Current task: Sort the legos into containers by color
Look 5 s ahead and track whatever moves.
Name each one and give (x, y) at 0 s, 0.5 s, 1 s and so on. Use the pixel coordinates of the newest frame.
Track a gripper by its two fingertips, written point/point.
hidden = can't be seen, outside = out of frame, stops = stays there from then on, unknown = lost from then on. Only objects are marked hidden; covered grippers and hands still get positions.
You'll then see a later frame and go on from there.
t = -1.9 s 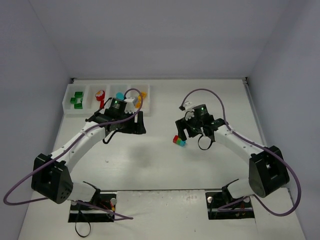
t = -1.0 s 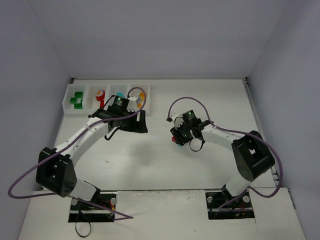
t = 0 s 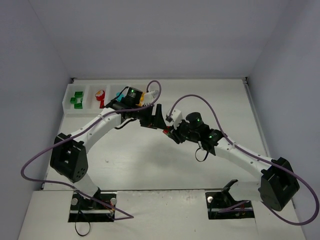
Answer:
red lego brick: (166, 131) (165, 132) (164, 132) (164, 133) (151, 126) (116, 103) (99, 102) (95, 106) stops
green lego brick: (170, 134) (169, 134) (169, 135) (169, 136) (169, 136) (170, 138) (170, 138) (169, 134) (164, 127) (162, 130) (162, 130)
robot's left gripper: (157, 128)/(166, 128) (159, 131)/(168, 132) (164, 132)/(170, 132) (165, 132)/(168, 132) (153, 126)/(155, 126) (112, 102)/(116, 101) (92, 97)/(102, 94) (121, 104)/(131, 102) (156, 122)/(164, 123) (159, 126)/(167, 127) (161, 128)/(166, 129)
robot's right gripper: (169, 135)/(172, 130) (168, 136)/(171, 131) (167, 135)/(170, 130) (168, 136)/(171, 131) (168, 138)/(172, 133) (170, 140)/(173, 135) (170, 140)/(173, 135) (168, 134)/(172, 130) (164, 129)/(168, 124) (163, 131)/(166, 125) (162, 131)/(166, 126)

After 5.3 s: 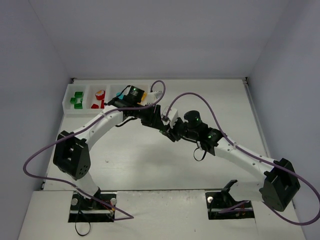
green lego brick: (162, 130) (162, 131) (161, 132) (160, 132) (160, 131) (158, 128) (129, 114) (87, 98) (71, 93) (76, 98) (78, 100)
robot's left gripper: (161, 129)/(165, 130) (162, 130)/(165, 131) (159, 131)/(162, 132) (159, 129)/(162, 130) (159, 129)/(163, 130) (159, 128)/(162, 128) (135, 114)/(139, 114) (67, 96)/(72, 93) (70, 97)/(76, 94) (77, 94)/(88, 88) (147, 113)/(155, 113)
robot's right gripper: (163, 132)/(166, 127) (160, 137)/(169, 121) (162, 136)/(170, 123) (163, 138)/(169, 126) (162, 137)/(168, 127) (163, 134)/(167, 129) (169, 138)/(172, 132) (169, 138)/(172, 133) (168, 138)/(172, 133) (166, 134)/(169, 129) (163, 132)/(166, 127)

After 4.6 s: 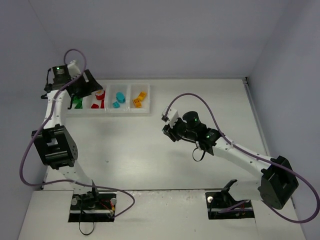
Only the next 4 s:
turquoise lego brick: (165, 131) (164, 131) (164, 132) (164, 132) (158, 129) (143, 120) (128, 110) (122, 106) (122, 106)
robot's left gripper: (94, 94)/(104, 89) (153, 120)/(162, 121) (160, 126)/(169, 129) (165, 130)/(170, 131) (154, 125)/(158, 126) (120, 93)/(124, 93) (110, 88)/(123, 88) (71, 105)/(92, 101) (70, 138)/(90, 131)
robot's right gripper: (164, 132)/(168, 127) (163, 132)/(166, 127) (164, 133)/(167, 128) (164, 133)/(168, 128) (163, 137)/(172, 124) (165, 136)/(176, 124) (168, 132)/(184, 121) (198, 98)/(218, 100) (213, 100)/(234, 103)

